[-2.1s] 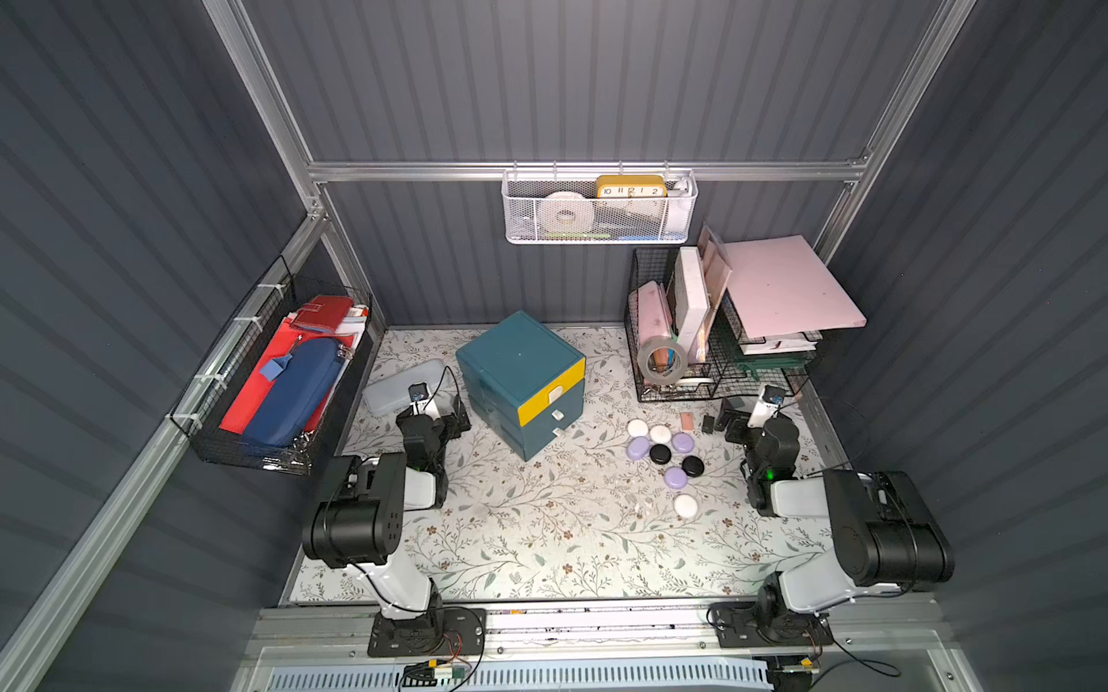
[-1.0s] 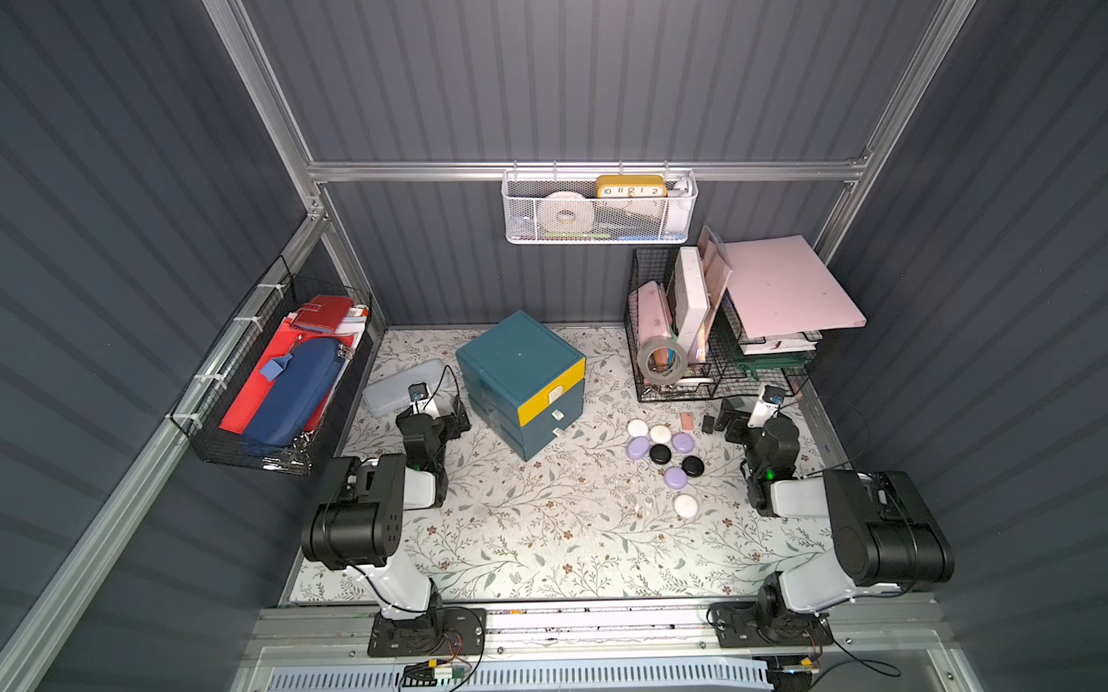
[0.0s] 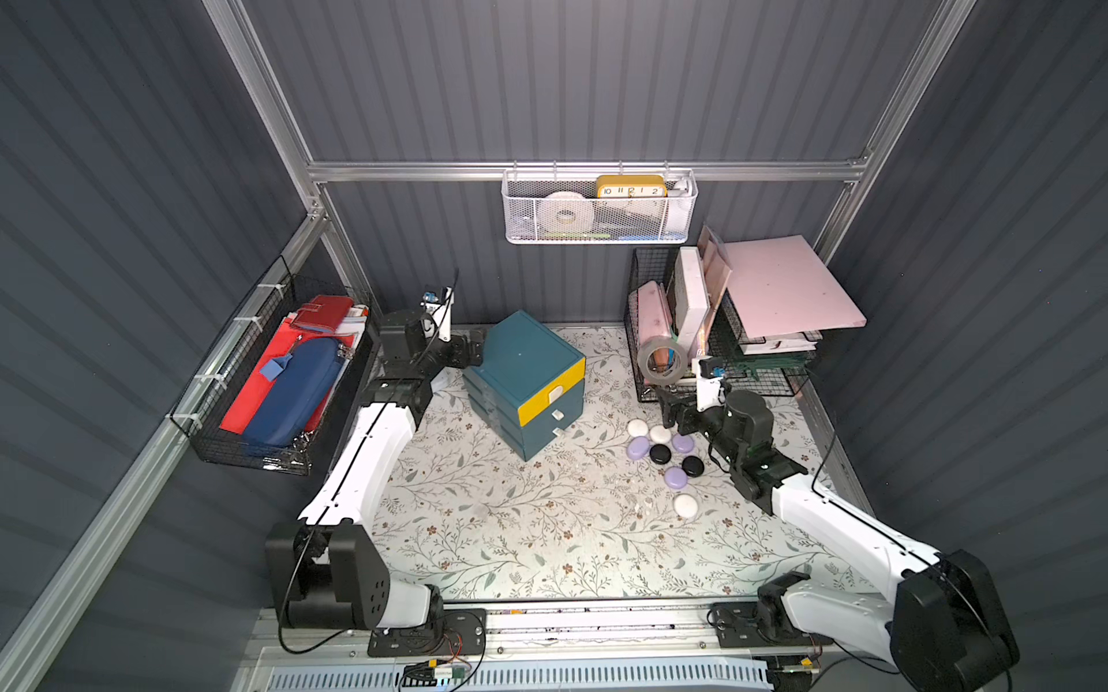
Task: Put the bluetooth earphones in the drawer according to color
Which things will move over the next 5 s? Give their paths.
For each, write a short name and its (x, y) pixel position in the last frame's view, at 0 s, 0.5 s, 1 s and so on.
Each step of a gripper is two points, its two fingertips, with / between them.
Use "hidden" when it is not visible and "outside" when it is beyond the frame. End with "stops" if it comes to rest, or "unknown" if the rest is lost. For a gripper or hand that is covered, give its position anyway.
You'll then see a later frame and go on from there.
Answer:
left gripper: (481, 353)/(481, 343) (517, 364)/(518, 352) (519, 367)/(521, 355) stops
right gripper: (658, 396)/(667, 388) (599, 401)/(609, 394) (563, 408)/(575, 399) (549, 406)/(560, 396) (548, 401)/(557, 393) (547, 396)/(554, 391) (550, 397)/(555, 393) (561, 406)/(566, 402) (571, 415)/(576, 411) (574, 422)/(583, 416) (600, 430)/(610, 420)

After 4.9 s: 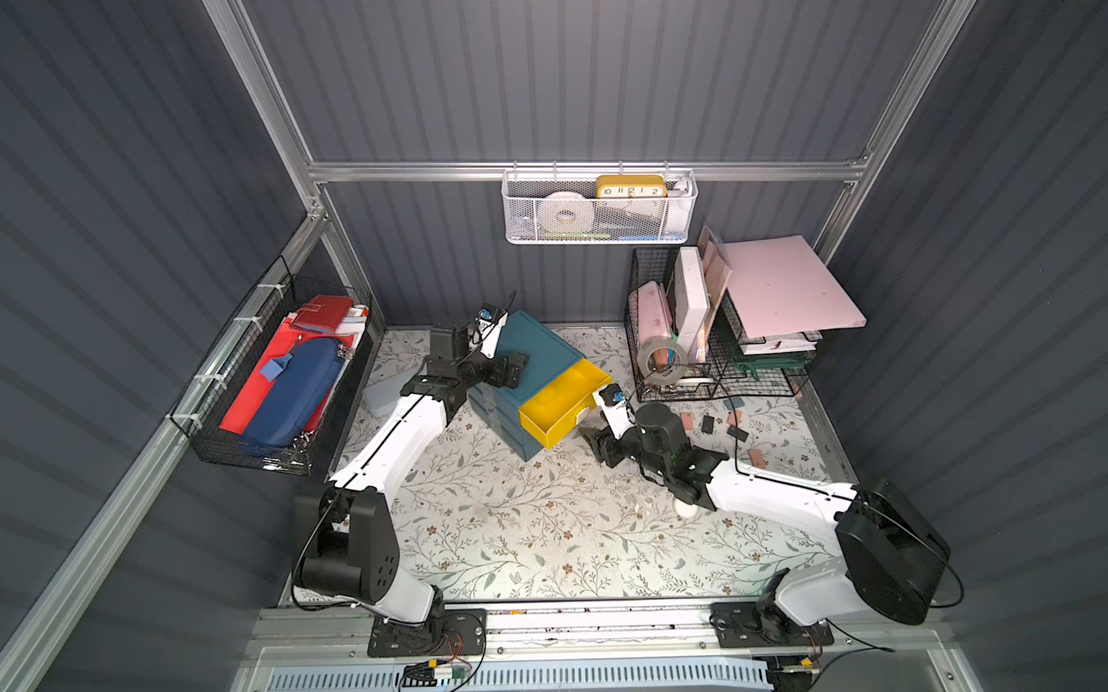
round black earphone case: hidden (692, 465) (692, 465) (692, 465) (692, 465) (692, 465) (692, 465) (678, 447) (651, 411) (624, 376) (603, 365)
right gripper: (578, 432)/(590, 424) (659, 424)/(663, 409) (688, 445)/(692, 421) (686, 469)/(691, 443) (686, 472)/(688, 451) (687, 474)/(687, 455) (687, 474)/(687, 455) (672, 455)/(674, 436) (644, 419)/(648, 401) (616, 383)/(623, 366) (594, 372)/(603, 354)

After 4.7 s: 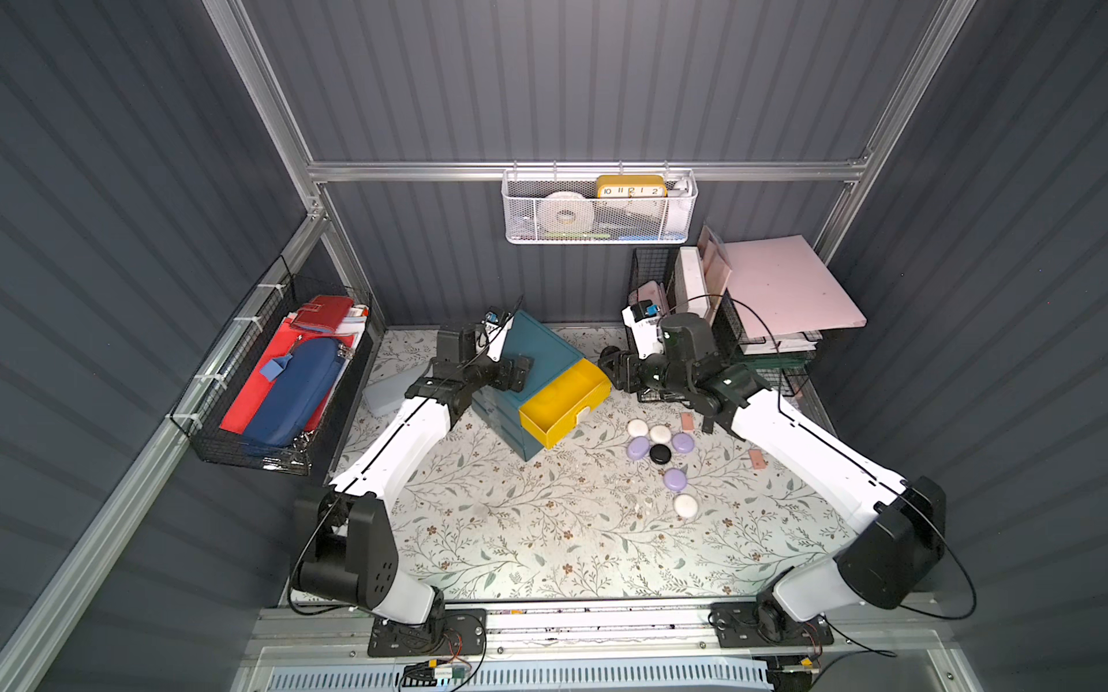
round black earphone case: (611, 360) (595, 369) (579, 378) (566, 386) stops
right gripper: (602, 367)/(611, 349) (587, 376)/(595, 357) (572, 385)/(579, 366) (566, 395)/(573, 374) (601, 407)/(606, 385) (635, 419)/(639, 395) (650, 433)/(654, 410) (652, 448)/(655, 426) (653, 460)/(656, 440) stops

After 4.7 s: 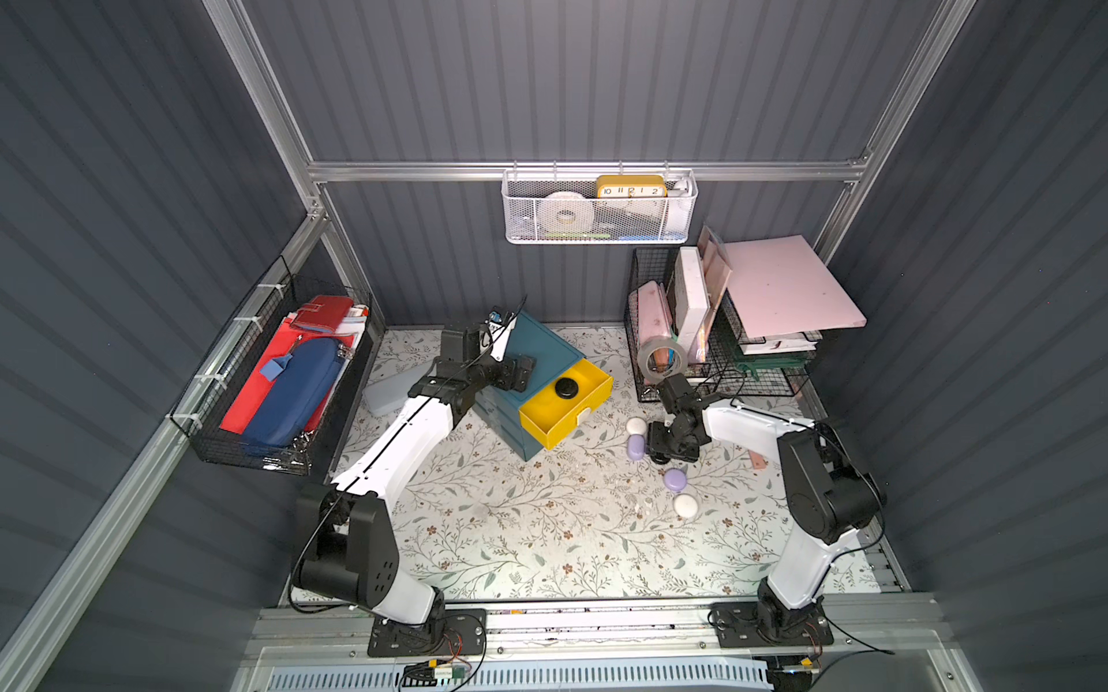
round black earphone case: (658, 453) (660, 447) (662, 441) (654, 424) (631, 391) (599, 370) (582, 374) (577, 392) stops
right gripper: (651, 458)/(654, 441) (653, 453)/(656, 435) (655, 448)/(658, 429) (647, 431)/(651, 412) (623, 396)/(631, 379) (590, 377)/(599, 359) (574, 382)/(582, 363) (569, 389)/(577, 368) (595, 391)/(602, 373) (610, 400)/(616, 387) (602, 407)/(607, 399)

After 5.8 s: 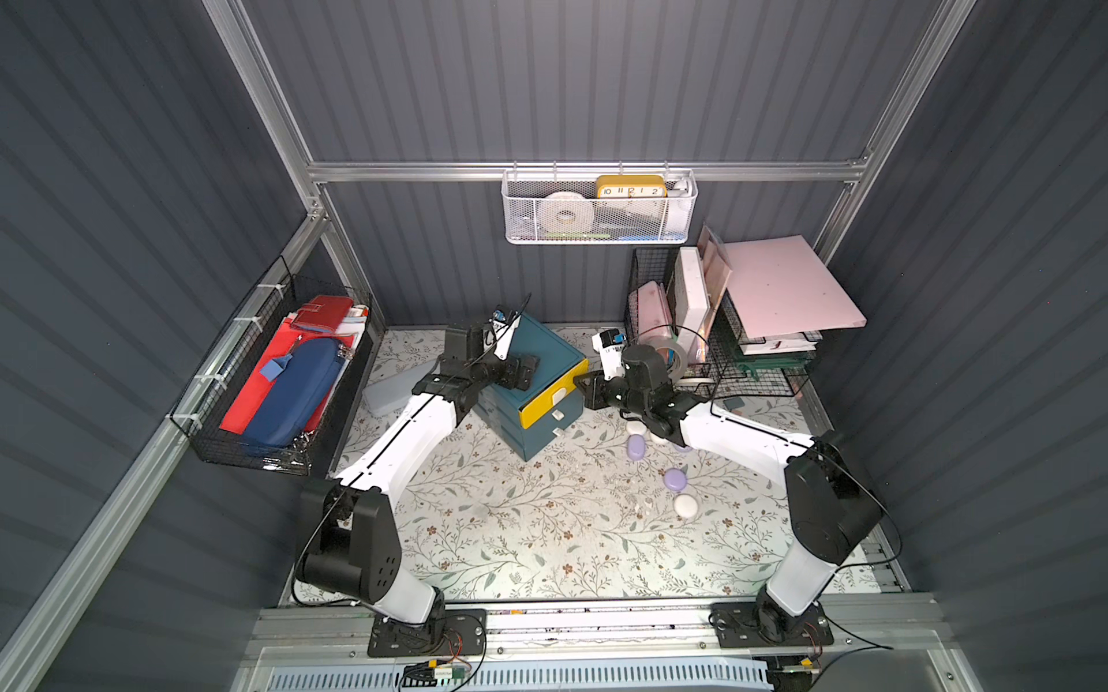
right gripper: (573, 382)/(578, 375) (570, 379)/(575, 372) (573, 382)/(578, 375) (574, 407)/(580, 399) (566, 417)/(575, 407) (559, 419)/(568, 408) (556, 417)/(564, 407) (556, 414)/(561, 408) (556, 413)/(560, 408) (564, 419)/(568, 414) (577, 426)/(581, 421)

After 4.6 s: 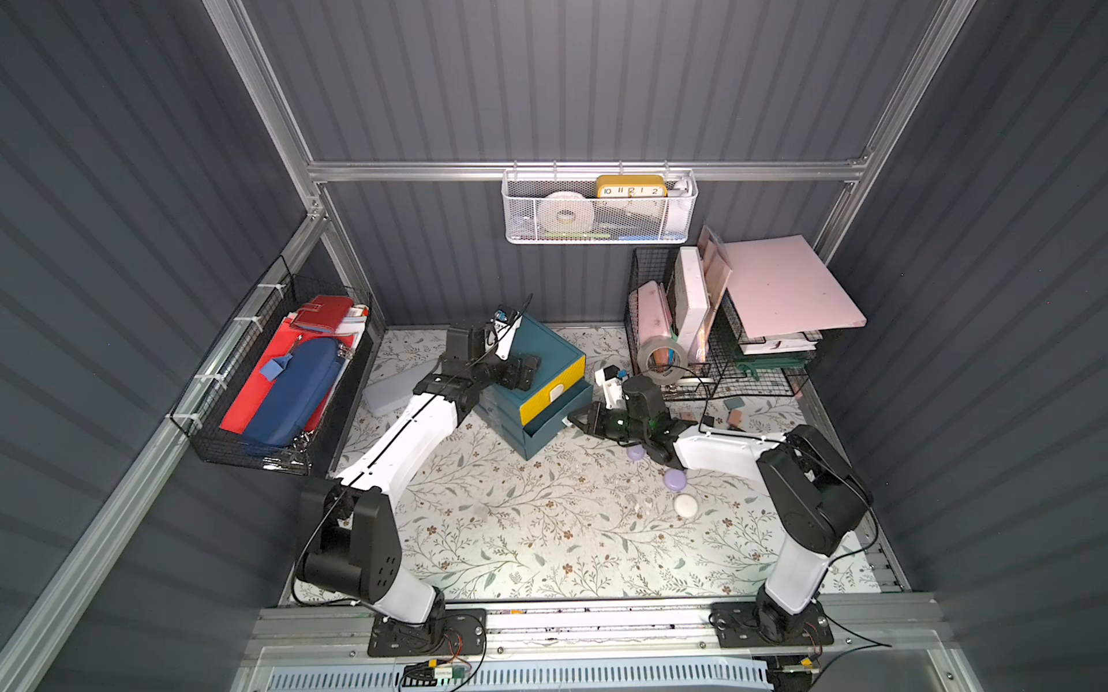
right gripper: (566, 420)/(570, 415) (580, 427)/(583, 422) (582, 431)/(587, 422) (609, 436)/(614, 422) (636, 441)/(641, 421) (659, 445)/(664, 421) (662, 447)/(667, 423) (666, 449)/(671, 426) (670, 450)/(674, 429) (672, 450)/(675, 431) (674, 434)/(678, 416)

